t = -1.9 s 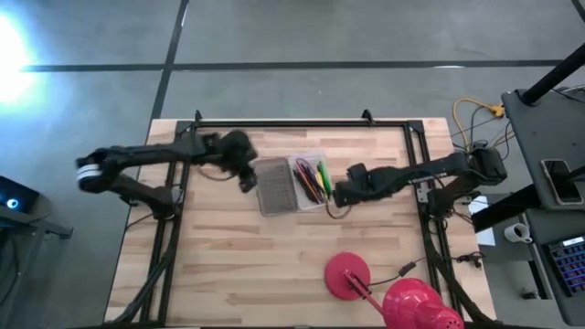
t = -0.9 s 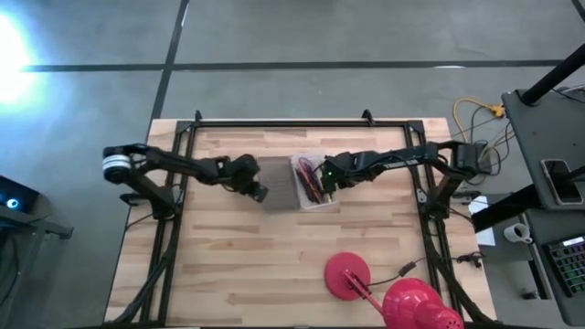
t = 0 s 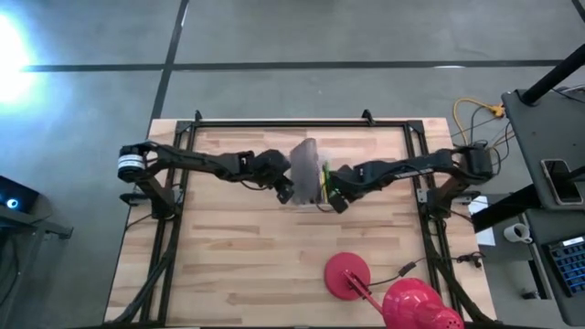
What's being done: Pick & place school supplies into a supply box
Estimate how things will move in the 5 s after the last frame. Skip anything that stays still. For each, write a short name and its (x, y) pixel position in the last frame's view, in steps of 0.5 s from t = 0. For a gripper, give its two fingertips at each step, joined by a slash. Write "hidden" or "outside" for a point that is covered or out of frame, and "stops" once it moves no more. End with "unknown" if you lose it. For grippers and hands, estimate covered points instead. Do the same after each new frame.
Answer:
plastic supply box with gray lid: (312, 175) (315, 177) (315, 178) (309, 179) (307, 181) (307, 182) (307, 182) (304, 186) (300, 190) (298, 187) (296, 186)
robot's left gripper: (293, 183)/(293, 183) (306, 171)/(306, 171) (320, 183)/(320, 183) (313, 184)/(313, 184) (312, 187)/(312, 187) (311, 187)/(311, 187) (311, 187)/(311, 187) (309, 189)/(309, 189) (308, 190)/(308, 190) (302, 178)/(302, 178) (285, 190)/(285, 190)
robot's right gripper: (347, 193)/(347, 193) (366, 189)/(366, 189) (350, 184)/(350, 184) (333, 180)/(333, 180) (324, 183)/(324, 183) (327, 177)/(327, 177) (324, 180)/(324, 180) (320, 182)/(320, 182) (318, 187)/(319, 187) (325, 176)/(326, 176) (316, 173)/(316, 173)

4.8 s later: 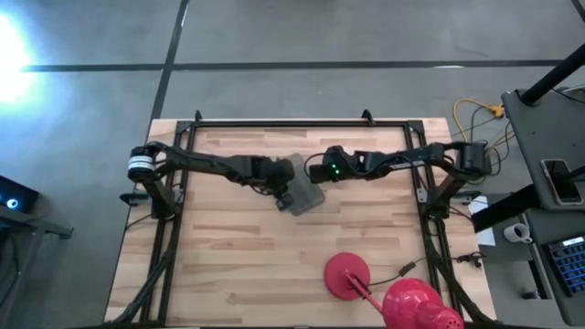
plastic supply box with gray lid: (296, 186) (296, 186) (285, 189) (276, 192) (273, 194) (271, 196) stops
robot's left gripper: (285, 187)/(285, 187) (286, 188)/(286, 188) (287, 186)/(287, 187) (283, 188)/(283, 188) (282, 194)/(282, 194) (279, 198)/(279, 198) (281, 201)/(281, 201) (282, 191)/(282, 191) (264, 180)/(264, 180) (246, 193)/(246, 193) (231, 206)/(231, 206)
robot's right gripper: (319, 174)/(319, 174) (317, 178)/(317, 178) (306, 194)/(306, 194) (302, 188)/(302, 187) (293, 195)/(293, 195) (291, 197)/(291, 197) (294, 196)/(294, 196) (304, 175)/(304, 175) (320, 154)/(320, 154) (373, 162)/(373, 162) (384, 178)/(384, 178)

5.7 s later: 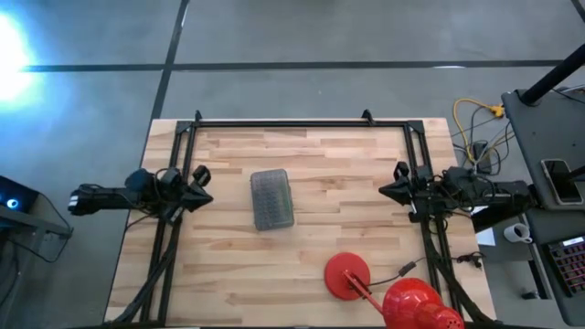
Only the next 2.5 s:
robot's left gripper: (220, 200)/(220, 200) (220, 202)/(220, 202) (229, 206)/(229, 206) (237, 211)/(237, 211) (241, 215)/(241, 215) (243, 218)/(243, 218)
robot's right gripper: (379, 191)/(379, 191) (372, 197)/(372, 197) (372, 202)/(371, 202) stops

